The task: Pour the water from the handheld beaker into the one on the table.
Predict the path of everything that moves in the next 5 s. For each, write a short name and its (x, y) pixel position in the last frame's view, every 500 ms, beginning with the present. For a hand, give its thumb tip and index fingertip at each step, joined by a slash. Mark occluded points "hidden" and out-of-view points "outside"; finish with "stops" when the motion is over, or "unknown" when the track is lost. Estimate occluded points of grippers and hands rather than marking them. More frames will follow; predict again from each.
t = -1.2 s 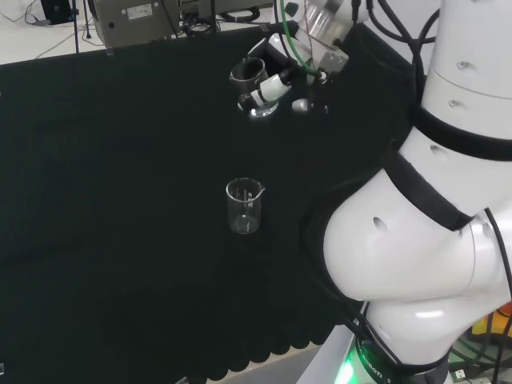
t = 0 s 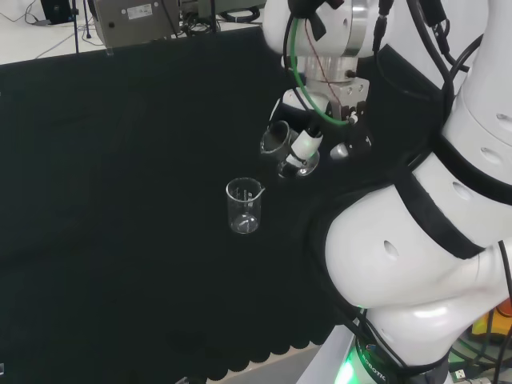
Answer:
clear glass beaker: (290, 150) (286, 156) (283, 163) (280, 168) (276, 168) (272, 168) (270, 168) (270, 169) (264, 160) (259, 145) (268, 162)
robot hand: (284, 173)/(270, 134) (283, 179)/(266, 142) (281, 186)/(262, 150) (279, 191)/(259, 157) (277, 193)/(256, 159) (274, 193)/(253, 161) (273, 193)/(252, 162) (273, 194)/(251, 164) (267, 184)/(245, 154) (260, 172)/(240, 140) (273, 188)/(249, 156)

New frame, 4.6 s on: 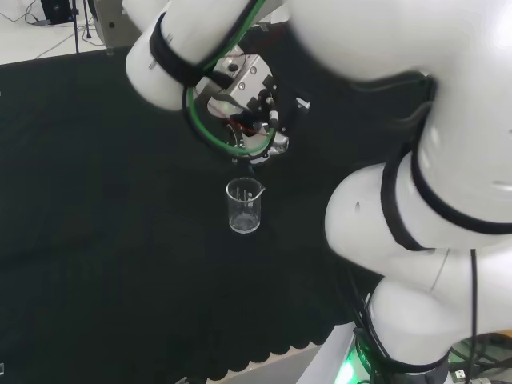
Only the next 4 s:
clear glass beaker: (258, 142) (271, 167) (268, 168) (267, 168) (267, 166) (274, 158) (281, 142) (282, 136) (278, 128)
robot hand: (259, 170)/(239, 138) (276, 192)/(252, 161) (274, 194)/(249, 163) (273, 194)/(248, 164) (272, 192)/(249, 162) (274, 180)/(255, 150) (277, 164)/(260, 128) (274, 160)/(262, 118) (268, 150)/(259, 110)

